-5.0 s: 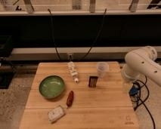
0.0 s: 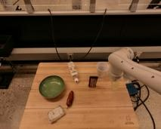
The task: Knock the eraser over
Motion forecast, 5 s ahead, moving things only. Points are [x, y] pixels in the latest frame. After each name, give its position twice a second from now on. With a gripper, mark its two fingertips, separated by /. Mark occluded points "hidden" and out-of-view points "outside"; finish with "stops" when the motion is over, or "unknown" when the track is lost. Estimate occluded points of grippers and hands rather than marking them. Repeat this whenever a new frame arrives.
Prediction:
robot gripper: [114, 89]/[114, 85] [112, 89]/[111, 85] [109, 90]/[109, 86] [106, 90]/[106, 86] [103, 90]/[103, 86] [100, 90]/[101, 86] [97, 90]/[98, 86] [95, 90]/[95, 86] [92, 90]/[92, 86] [89, 90]/[90, 86] [86, 90]/[87, 86]

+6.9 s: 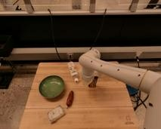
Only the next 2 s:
robot gripper: [86, 90]/[87, 86] [86, 89]/[87, 85] [89, 86]/[90, 83] [88, 84]/[88, 81] [87, 83]/[87, 80]

